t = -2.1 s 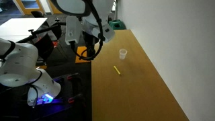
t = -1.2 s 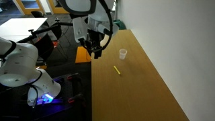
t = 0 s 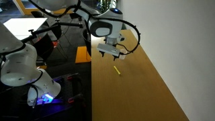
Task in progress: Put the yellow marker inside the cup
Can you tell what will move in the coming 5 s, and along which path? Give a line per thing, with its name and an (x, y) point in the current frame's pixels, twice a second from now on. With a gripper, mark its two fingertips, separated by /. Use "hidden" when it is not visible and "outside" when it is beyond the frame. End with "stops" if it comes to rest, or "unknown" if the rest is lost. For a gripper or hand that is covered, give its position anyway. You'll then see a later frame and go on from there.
gripper: (114, 60)/(104, 57) (114, 60)/(104, 57) (115, 60)/(105, 60) (115, 62)/(106, 63) (116, 66)/(108, 68) (119, 66)/(111, 68) (119, 66)/(112, 68) (119, 67)/(112, 70) (119, 68)/(113, 71) (121, 67)/(115, 71) (121, 68)/(115, 71)

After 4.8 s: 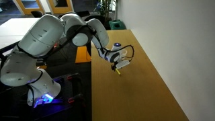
yellow marker: (117, 70) (117, 70) (118, 69) (119, 67) (120, 64) (120, 61) (119, 59) (118, 55) (118, 53) hidden hidden
gripper: (121, 68)/(115, 71) (120, 69)/(116, 71) (119, 69)/(118, 70) (120, 68)/(118, 68) (121, 64)/(120, 64) (121, 61)/(120, 62) (121, 59)/(119, 60) (118, 55)/(117, 56) (117, 52)/(115, 53) (118, 50)/(116, 51) (120, 49)/(118, 49)

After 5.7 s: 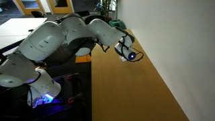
gripper: (122, 47)/(120, 47) (126, 44)/(124, 45) (124, 46)/(122, 47) (123, 48)/(122, 48) (122, 50)/(120, 51) (125, 46)/(118, 48) (126, 41)/(119, 44) (126, 43)/(118, 46) (125, 46)/(117, 49) (125, 52)/(117, 54) (124, 59)/(115, 61)

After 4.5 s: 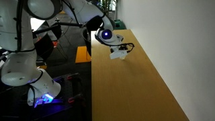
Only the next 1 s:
gripper: (125, 51)/(117, 54) (124, 59)/(115, 60) (123, 61)/(114, 62)

